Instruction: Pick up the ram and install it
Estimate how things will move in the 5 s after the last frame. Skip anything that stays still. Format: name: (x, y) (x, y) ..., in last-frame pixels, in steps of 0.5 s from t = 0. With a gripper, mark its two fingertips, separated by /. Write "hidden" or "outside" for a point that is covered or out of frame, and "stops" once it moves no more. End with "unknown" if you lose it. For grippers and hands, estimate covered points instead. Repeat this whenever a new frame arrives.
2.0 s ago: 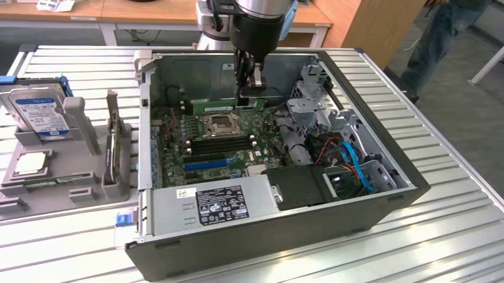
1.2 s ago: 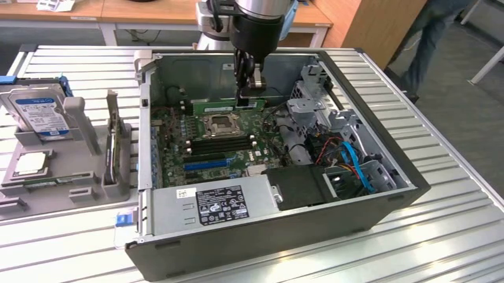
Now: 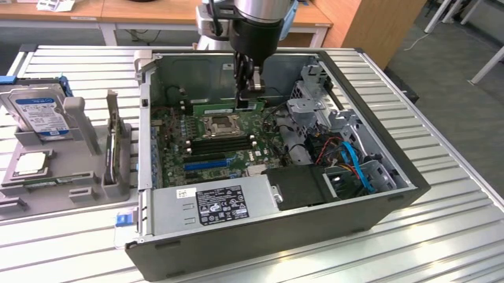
green RAM stick: (228, 109) (228, 110) (228, 111) (228, 112) (228, 113) (228, 114) (228, 115) (228, 116) stops
gripper: (240, 108)/(240, 108) (240, 109)/(240, 109) (240, 110)/(240, 110) (239, 110)/(240, 111) (239, 111)/(240, 112) (239, 112)/(239, 113) (239, 113)/(239, 114) (239, 114)/(239, 115) stops

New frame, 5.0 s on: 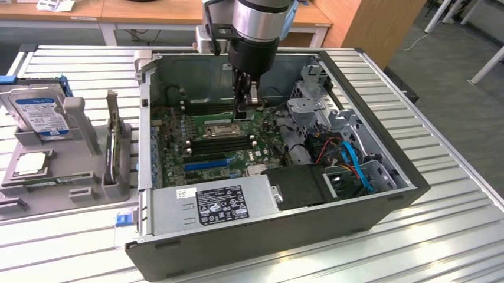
green RAM stick: (228, 119) (228, 121) (228, 122) (228, 123) (228, 124) (228, 126) (228, 127) stops

